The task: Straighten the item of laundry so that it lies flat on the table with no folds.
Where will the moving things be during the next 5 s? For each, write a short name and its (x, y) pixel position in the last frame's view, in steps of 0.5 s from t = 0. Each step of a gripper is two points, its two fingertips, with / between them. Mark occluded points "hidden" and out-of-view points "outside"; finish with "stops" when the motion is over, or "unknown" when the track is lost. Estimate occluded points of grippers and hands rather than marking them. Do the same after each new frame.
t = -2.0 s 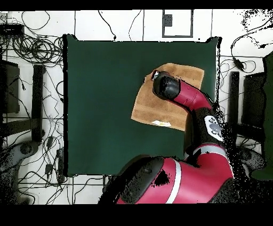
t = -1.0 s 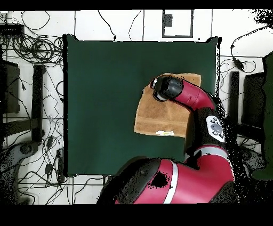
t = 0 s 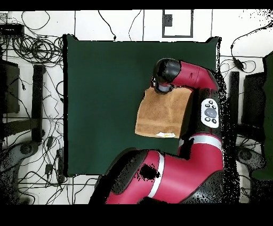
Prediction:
tan towel: (168, 107) (168, 108) (170, 109) (172, 111) (174, 112) (171, 109) (169, 107) stops
gripper: (163, 88)/(163, 88) (164, 89)/(164, 89) (167, 97)/(167, 97) (173, 103)/(173, 103) (183, 102)/(183, 102) (184, 104)/(189, 106) (182, 103)/(191, 106) (181, 102)/(190, 105) (178, 97)/(187, 100) (171, 98)/(178, 100) (171, 98)/(178, 101)

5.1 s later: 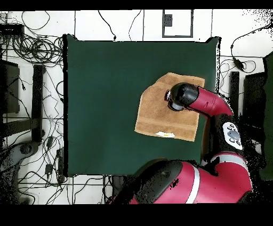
gripper: (171, 98)/(178, 101) (171, 98)/(178, 101) (171, 98)/(178, 100) (170, 98)/(178, 100) (162, 100)/(170, 101) (156, 99)/(164, 100) (144, 95)/(151, 97) (135, 90)/(142, 93) stops

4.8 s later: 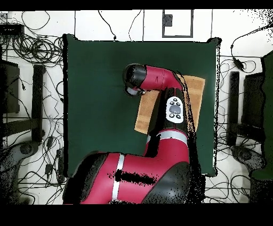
gripper: (135, 89)/(143, 92) (135, 89)/(143, 92) (135, 89)/(143, 92) (137, 90)/(144, 93) (149, 88)/(157, 91) (160, 84)/(168, 87) (166, 72)/(174, 74) (173, 72)/(180, 75) (175, 72)/(182, 75) stops

